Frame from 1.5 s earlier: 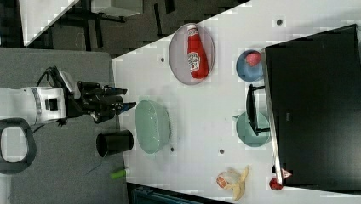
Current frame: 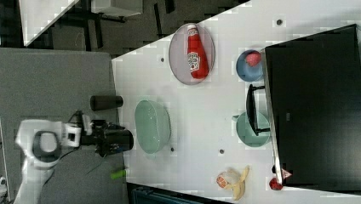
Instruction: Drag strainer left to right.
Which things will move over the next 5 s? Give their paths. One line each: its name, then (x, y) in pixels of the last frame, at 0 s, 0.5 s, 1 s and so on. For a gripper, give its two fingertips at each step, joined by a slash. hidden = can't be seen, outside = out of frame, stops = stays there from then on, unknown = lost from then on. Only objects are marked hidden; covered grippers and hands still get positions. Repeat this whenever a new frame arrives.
green oval strainer: (153, 126) (153, 126) (154, 127) (155, 127) (157, 126) (164, 124) (177, 122) (190, 120) (205, 115) (210, 117) (215, 119)
black robot gripper: (125, 129)/(129, 148) (130, 114)/(133, 133) (139, 112)/(143, 132) (150, 115)/(154, 136) (160, 115)/(163, 137) (168, 110)/(170, 133) (182, 108)/(183, 132) (197, 105)/(197, 130) (214, 99)/(214, 125) (219, 98)/(221, 123) (223, 96)/(227, 121)

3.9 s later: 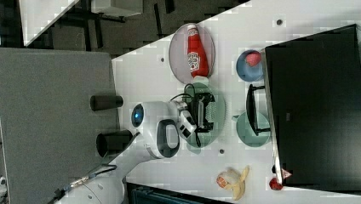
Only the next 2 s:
green oval strainer: (204, 115) (209, 117) (215, 119) stops
black robot gripper: (214, 100)/(213, 126) (218, 98)/(219, 123) (223, 96)/(226, 121) (189, 97)/(196, 123) (130, 99)/(140, 127)

